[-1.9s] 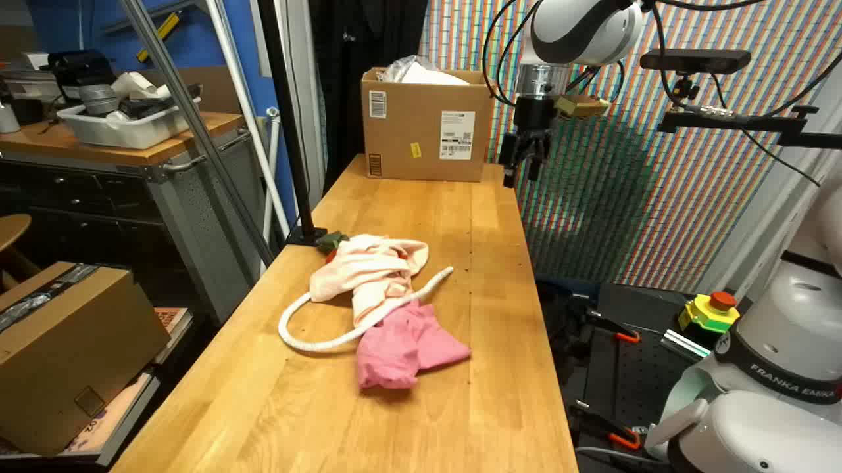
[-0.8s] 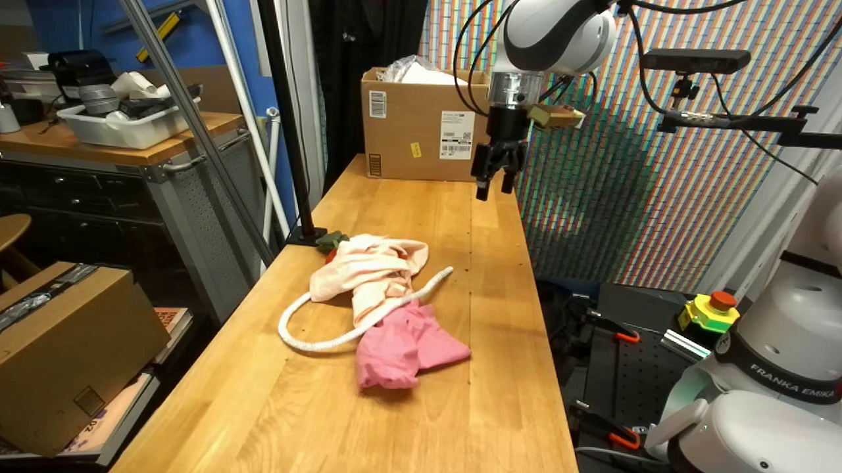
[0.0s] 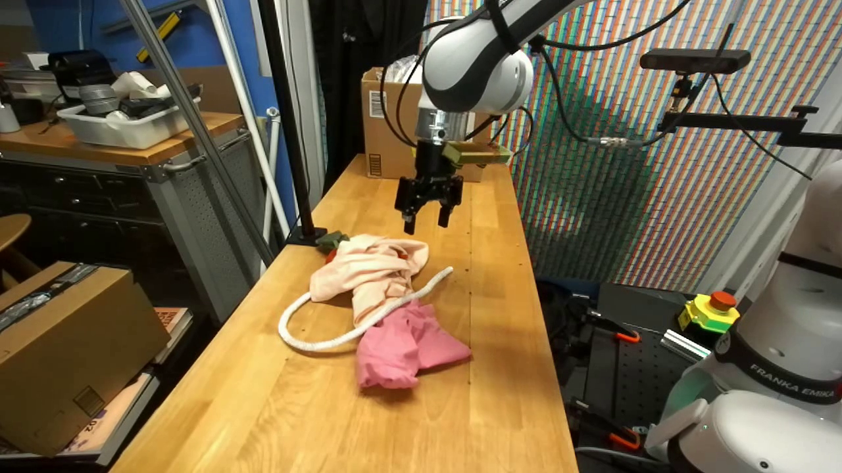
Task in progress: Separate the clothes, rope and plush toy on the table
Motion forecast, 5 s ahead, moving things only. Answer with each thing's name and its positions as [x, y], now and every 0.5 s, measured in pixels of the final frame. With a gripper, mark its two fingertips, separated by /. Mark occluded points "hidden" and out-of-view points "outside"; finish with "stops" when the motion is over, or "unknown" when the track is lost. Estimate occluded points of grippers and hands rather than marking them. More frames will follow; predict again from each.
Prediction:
peach cloth: [370, 273] [370, 273] [370, 273] [370, 273] [370, 273] [371, 273] [371, 272] [370, 252] [370, 214] [371, 175] [390, 150]
gripper: [442, 226]/[412, 233] [416, 248]/[383, 263] [401, 257]/[369, 276] [402, 259]/[374, 281] [401, 259]/[376, 281] [397, 267]/[384, 278] [389, 269]/[387, 271] [380, 235]/[377, 237] [373, 167]/[369, 168] [373, 114]/[369, 115] [393, 90]/[389, 90]

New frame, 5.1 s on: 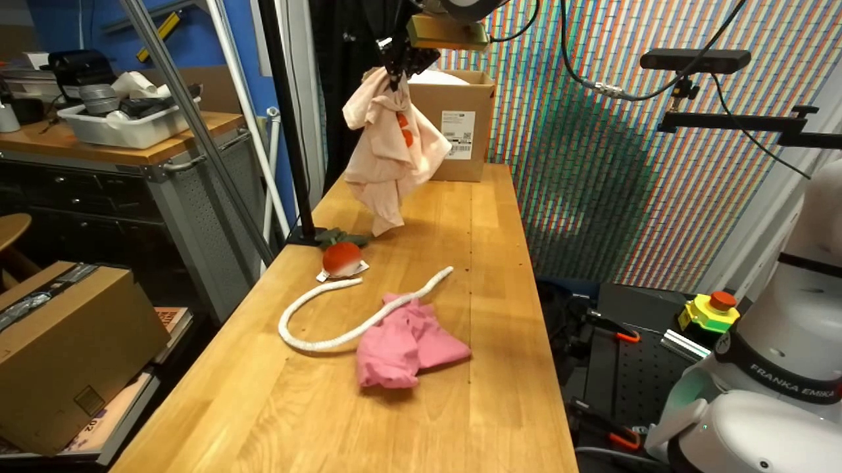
peach cloth: [393, 147] [432, 134] [453, 141] [453, 194] stops
gripper: [398, 88]/[394, 88] [436, 79]/[433, 79] [461, 82]/[455, 82] [470, 86]/[444, 84] [441, 128]/[406, 126] [429, 184]/[397, 194] [403, 235]/[373, 254] [373, 236]/[344, 256] [360, 242]/[330, 262] [356, 250]/[327, 269] [358, 251]/[330, 270]

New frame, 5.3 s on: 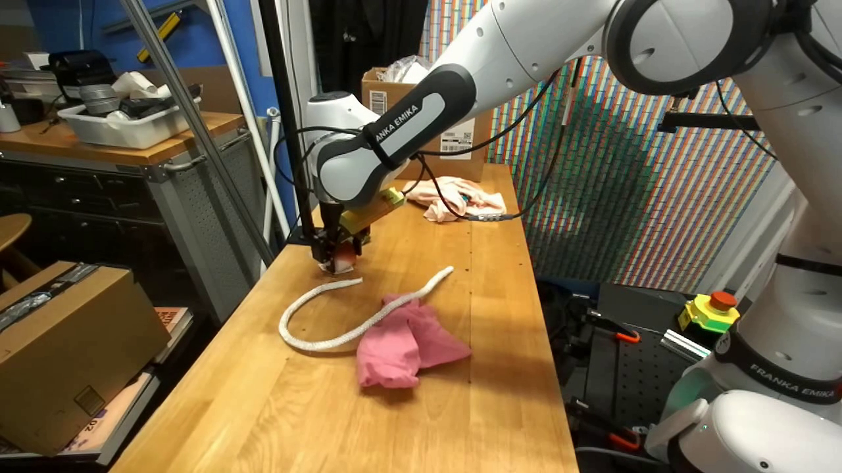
red radish plush toy: [341, 251] [341, 248] [344, 242] [351, 230] [355, 223] [355, 219] stops
gripper: [357, 253]/[333, 269] [350, 256]/[341, 262] [352, 251]/[349, 252] [360, 237]/[358, 238] [361, 217]/[358, 218] [371, 213]/[358, 220] [374, 219]/[345, 234] [376, 226]/[344, 245] [403, 252]/[375, 276] [418, 274]/[395, 298] [419, 294]/[396, 318]

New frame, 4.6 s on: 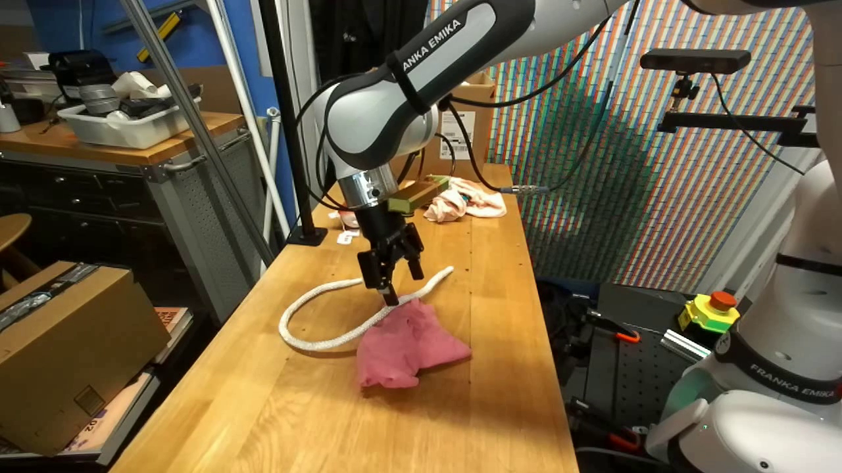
pink cloth: [409, 344] [409, 344] [409, 347] [408, 349] [407, 352] [408, 354] [420, 361] [420, 361] [418, 360] [409, 355] [409, 352]
gripper: [419, 278]/[396, 302] [420, 298]/[396, 323] [426, 314]/[402, 341] [422, 327]/[399, 355] [418, 335]/[395, 364] [423, 338]/[401, 368] [460, 346]/[441, 379] [471, 345]/[451, 376] [445, 347]/[427, 379] [423, 341]/[410, 378] [419, 338]/[406, 373]

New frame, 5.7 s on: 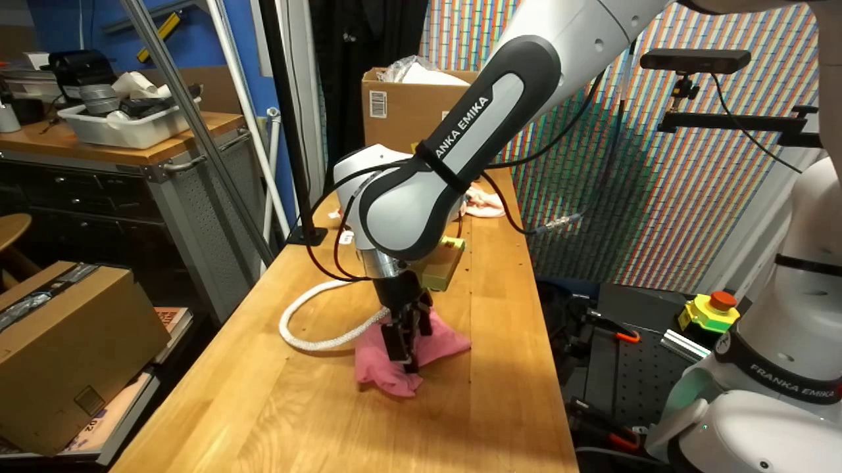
white rope: [362, 310] [367, 307] [382, 307] [400, 309] stops
pink cloth: [408, 348] [416, 347] [434, 347] [458, 346] stops
gripper: [428, 335]/[414, 369] [442, 342]/[427, 373] [462, 342]/[447, 372] [488, 342]/[474, 372] [487, 338]/[473, 367] [472, 321]/[454, 350] [462, 304]/[453, 336] [443, 296]/[445, 329] [419, 289]/[424, 319] [402, 290]/[408, 319] [397, 307]/[398, 337]

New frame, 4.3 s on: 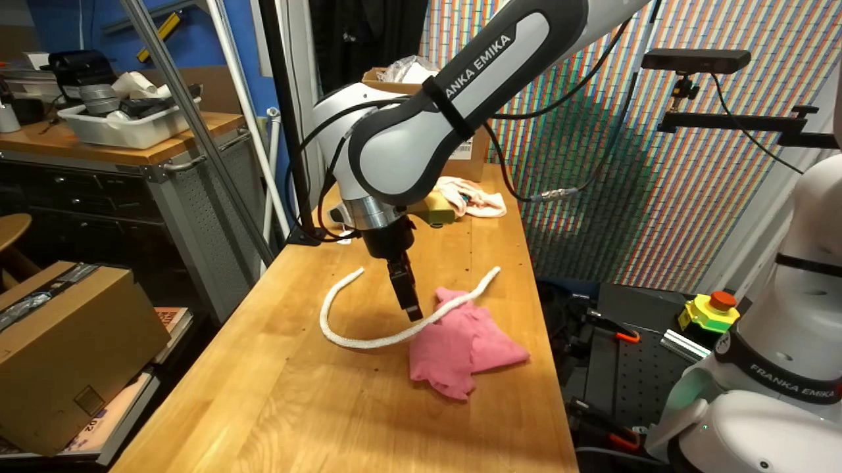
white rope: [405, 309] [405, 309] [405, 309] [405, 309] [405, 309] [405, 309] [405, 309] [406, 302] [406, 296] [407, 285] [408, 268]
gripper: [411, 287]/[418, 316] [397, 298]/[400, 327] [399, 316]/[400, 347] [404, 330]/[406, 363] [400, 332]/[401, 366] [396, 331]/[397, 365] [395, 334]/[396, 354] [393, 341]/[393, 345] [383, 335]/[383, 339] [377, 302]/[377, 306] [370, 267]/[370, 271]

